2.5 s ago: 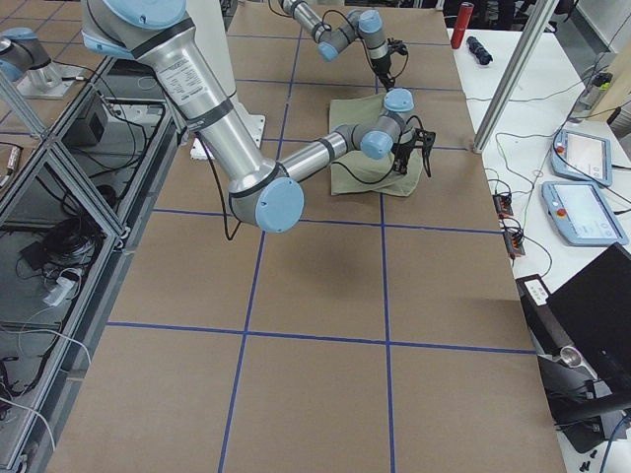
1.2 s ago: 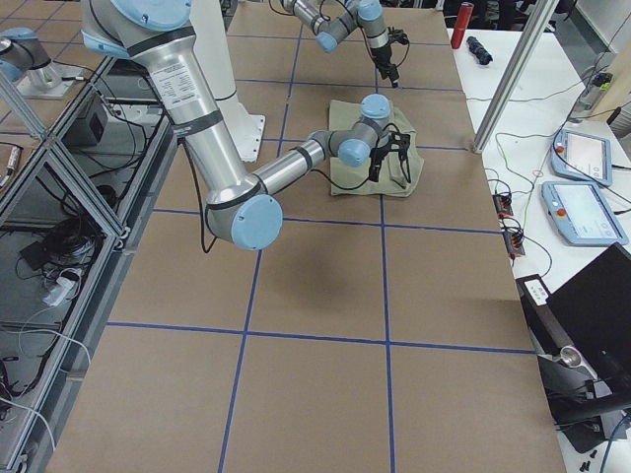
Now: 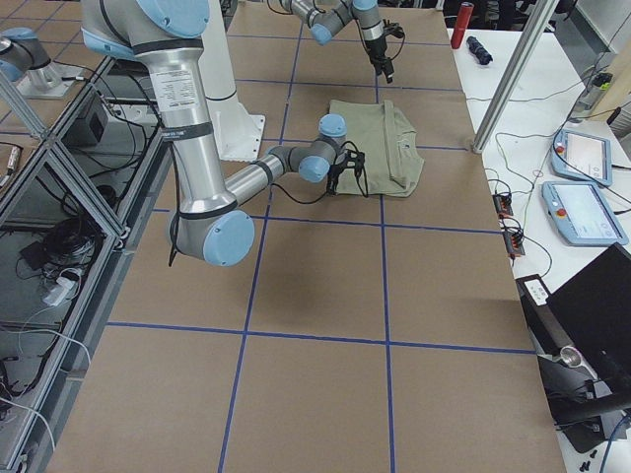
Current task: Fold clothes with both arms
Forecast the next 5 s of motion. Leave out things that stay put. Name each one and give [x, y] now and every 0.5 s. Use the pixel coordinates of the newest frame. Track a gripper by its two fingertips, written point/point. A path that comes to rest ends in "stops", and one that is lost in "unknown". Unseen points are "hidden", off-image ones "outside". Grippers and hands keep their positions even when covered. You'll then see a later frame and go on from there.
olive green shirt: [374, 150] [374, 150] [366, 154] [345, 164] [325, 175] [311, 182] [311, 182] [311, 182] [311, 182] [311, 182] [314, 178]
robot's left gripper: [380, 76]/[389, 83] [380, 76]/[389, 83] [379, 76]/[389, 83] [375, 76]/[385, 83] [372, 76]/[381, 83] [359, 82]/[368, 89] [327, 104]/[335, 112] [307, 121]/[317, 131] [308, 125]/[317, 134] [312, 130]/[313, 132] [323, 125]/[323, 126]
robot's right gripper: [336, 182]/[333, 195] [334, 188]/[334, 189] [324, 193]/[324, 193] [289, 197]/[289, 197] [236, 196]/[236, 196] [243, 179]/[239, 192] [292, 152]/[286, 176] [309, 148]/[303, 172] [312, 149]/[305, 173] [314, 150]/[307, 174] [317, 153]/[310, 177]

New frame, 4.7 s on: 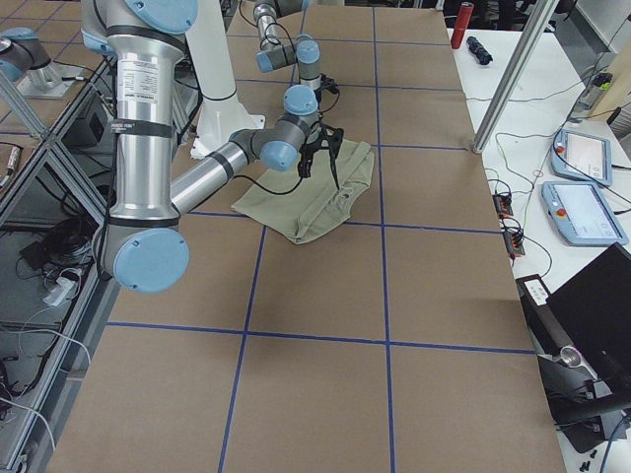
olive green shirt: [311, 182] [315, 176] [334, 161] [350, 156] [363, 152] stops
robot's left gripper: [314, 130]/[314, 130] [331, 122]/[331, 122] [359, 110]/[359, 111] [387, 110]/[387, 111] [412, 117]/[412, 118] [426, 120]/[427, 122] [429, 107]/[435, 116] [417, 98]/[421, 107] [393, 80]/[394, 88] [381, 66]/[382, 74] [380, 66]/[381, 74]
robot's right gripper: [315, 151]/[308, 175] [319, 154]/[311, 178] [324, 152]/[316, 176] [328, 151]/[320, 174] [328, 150]/[321, 174] [327, 150]/[320, 174] [328, 153]/[321, 177] [328, 153]/[324, 174] [331, 138]/[332, 155] [322, 145]/[325, 160] [320, 153]/[324, 167]

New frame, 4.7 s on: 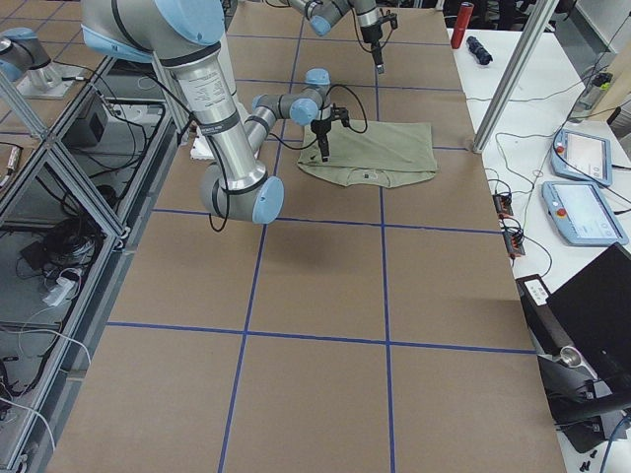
robot's right gripper: [321, 148]/[325, 162] [319, 155]/[323, 169] [320, 160]/[323, 174] [319, 162]/[323, 177] [319, 161]/[323, 175] [322, 156]/[326, 170] [325, 160]/[330, 173] [327, 162]/[331, 175] [328, 163]/[333, 177] [328, 177]/[332, 191] [334, 162]/[339, 176]

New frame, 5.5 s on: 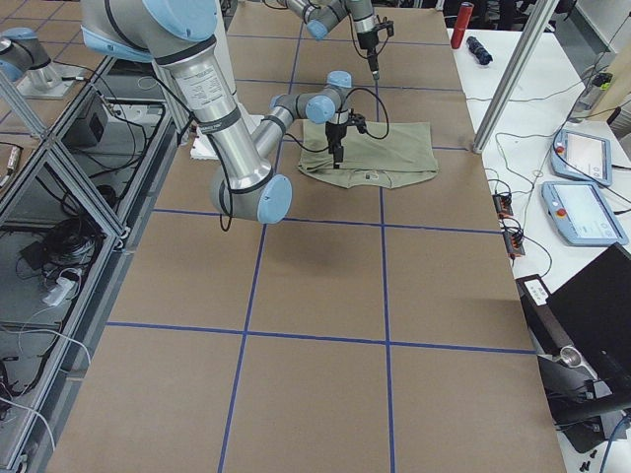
robot's right gripper: [331, 155]/[336, 168] [327, 162]/[332, 175] [328, 168]/[333, 181] [332, 179]/[337, 192] [336, 187]/[341, 200] [347, 180]/[353, 194] [361, 165]/[369, 179] [376, 170]/[385, 183] [382, 175]/[391, 187] [396, 188]/[407, 201] [405, 173]/[417, 186]

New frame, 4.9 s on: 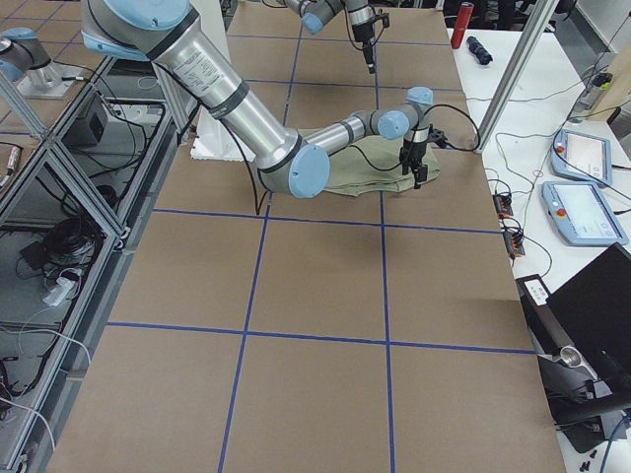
robot's left gripper: [372, 68]/[372, 74] [372, 68]/[372, 74] [372, 67]/[372, 73] [372, 66]/[372, 73] [372, 67]/[372, 73] [371, 67]/[371, 73] [355, 81]/[357, 86] [315, 109]/[320, 114] [302, 122]/[310, 128] [307, 131]/[315, 138] [308, 133]/[316, 140]
robot's right gripper: [405, 177]/[416, 190] [411, 161]/[422, 174] [408, 166]/[420, 179] [413, 174]/[424, 186] [427, 181]/[438, 194] [433, 187]/[444, 200] [428, 170]/[439, 185] [400, 159]/[408, 177] [383, 157]/[388, 178] stops

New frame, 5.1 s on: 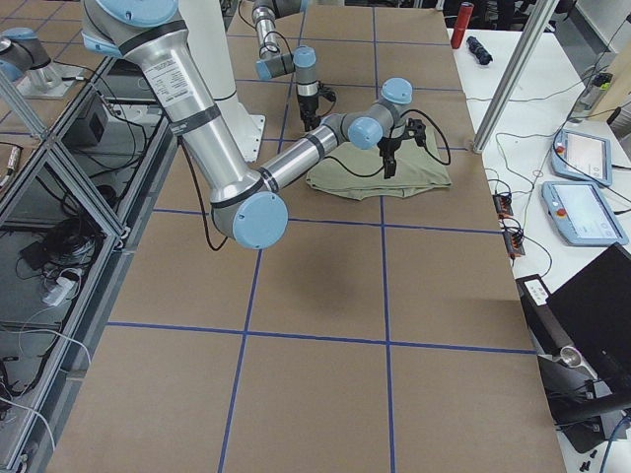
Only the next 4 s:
robot's left gripper: [308, 132]/[316, 140] [308, 131]/[315, 140] [308, 133]/[315, 141] [309, 137]/[313, 140] [311, 136]/[311, 136] [309, 130]/[310, 131] [306, 126]/[306, 127] stops
robot's right gripper: [382, 157]/[386, 178] [382, 157]/[386, 178] [382, 159]/[386, 179] [381, 159]/[386, 180] [378, 159]/[382, 179] [363, 149]/[360, 169] [333, 147]/[325, 165] [314, 163]/[301, 178] [308, 172]/[295, 186]

